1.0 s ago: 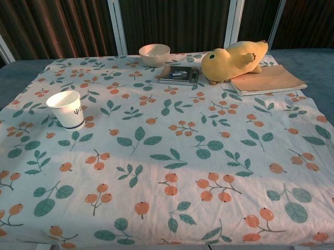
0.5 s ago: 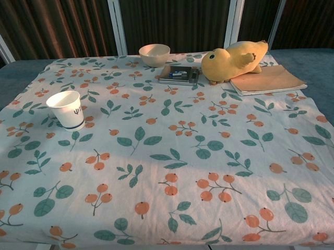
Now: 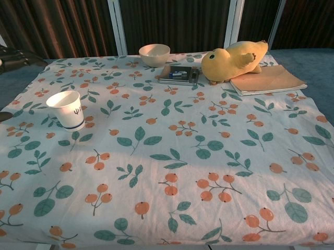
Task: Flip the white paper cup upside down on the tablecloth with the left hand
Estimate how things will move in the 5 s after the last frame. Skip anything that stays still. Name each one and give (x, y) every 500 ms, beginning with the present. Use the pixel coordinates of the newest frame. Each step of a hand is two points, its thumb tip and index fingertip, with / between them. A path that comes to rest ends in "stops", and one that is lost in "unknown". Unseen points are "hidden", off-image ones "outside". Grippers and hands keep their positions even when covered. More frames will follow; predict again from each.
white paper cup: (67, 110) (67, 110) (68, 110) (69, 109) (76, 109) (100, 103) (94, 117) (97, 114) stops
left robot hand: (11, 115)/(47, 64) (68, 116)/(103, 81) (70, 120)/(106, 92) (65, 118)/(99, 94) (70, 115)/(95, 96) (94, 111)/(108, 89) (90, 124)/(98, 97) (79, 120)/(92, 83) (83, 123)/(107, 88) (96, 127)/(120, 99) (96, 123)/(114, 103)

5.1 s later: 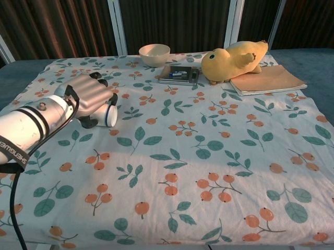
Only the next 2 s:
white paper cup: (96, 113) (104, 103) (97, 92) (93, 102) (95, 113)
left robot hand: (97, 122)/(113, 104) (105, 109)/(115, 86) (97, 93)/(96, 72) (91, 101)/(88, 80) (94, 102)/(93, 81)

